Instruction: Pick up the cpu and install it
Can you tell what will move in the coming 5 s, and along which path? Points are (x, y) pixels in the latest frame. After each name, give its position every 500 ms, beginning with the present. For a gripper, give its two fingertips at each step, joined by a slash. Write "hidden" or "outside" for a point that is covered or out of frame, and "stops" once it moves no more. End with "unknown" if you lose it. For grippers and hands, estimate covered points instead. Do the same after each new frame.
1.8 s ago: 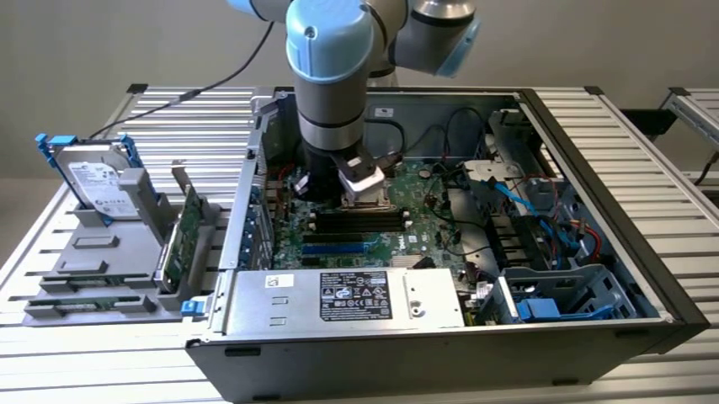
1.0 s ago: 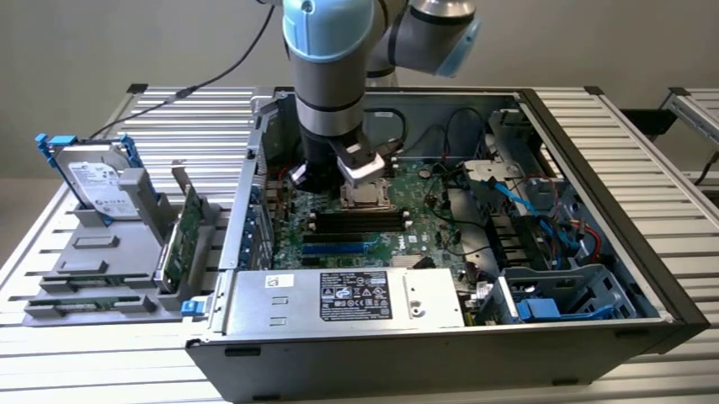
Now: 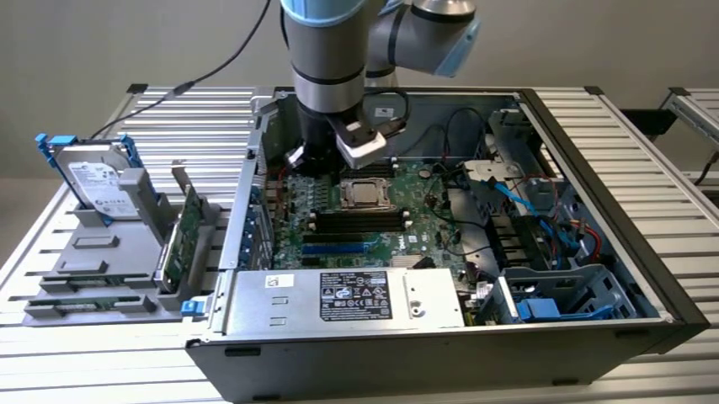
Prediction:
gripper: (333, 181)/(333, 181) (333, 175)/(333, 175) (334, 173)/(335, 173) (336, 172)/(336, 172) (337, 170)/(337, 170) (338, 168)/(338, 167) (339, 165)/(339, 165) (339, 162)/(339, 161) (339, 156)/(340, 156) (342, 154)/(343, 154) (348, 156)/(349, 155)

